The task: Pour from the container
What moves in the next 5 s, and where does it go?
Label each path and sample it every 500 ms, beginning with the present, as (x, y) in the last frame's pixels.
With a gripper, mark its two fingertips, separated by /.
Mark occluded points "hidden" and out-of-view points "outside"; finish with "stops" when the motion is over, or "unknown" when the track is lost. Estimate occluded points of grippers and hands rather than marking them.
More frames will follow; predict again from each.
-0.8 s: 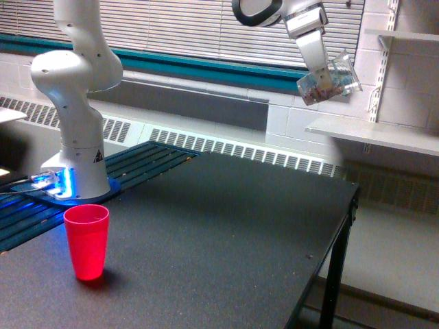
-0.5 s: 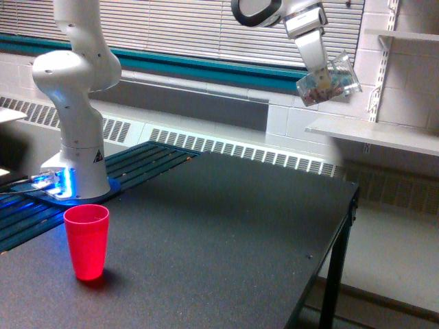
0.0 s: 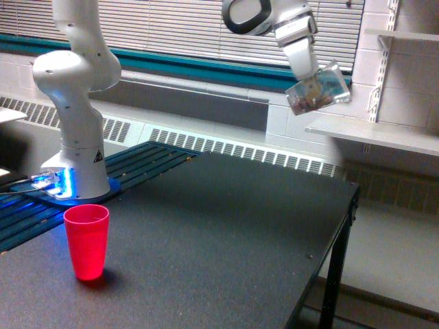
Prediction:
clear plastic cup: (318, 90) (272, 107) (225, 124) (177, 139) (126, 152) (93, 162) (65, 172) (57, 175) (58, 175) (64, 173) (61, 171)
small wrapped candies: (307, 104) (259, 120) (211, 137) (163, 153) (116, 166) (83, 173) (54, 179) (47, 181) (49, 180) (55, 179) (52, 176)
gripper: (316, 97)/(316, 97) (285, 110)/(286, 109) (227, 133)/(230, 133) (177, 145)/(180, 145) (126, 157)/(129, 157) (80, 163)/(84, 163) (61, 173)/(65, 174) (48, 175)/(53, 176) (48, 175)/(52, 175) (62, 172)/(66, 173) (57, 169)/(61, 170)

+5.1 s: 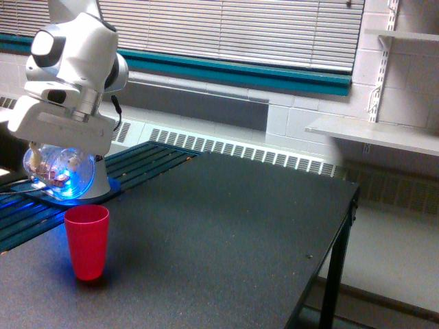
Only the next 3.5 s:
small wrapped candies: (51, 175) (50, 176) (52, 177) (52, 179) (49, 178) (55, 188) (68, 199) hidden

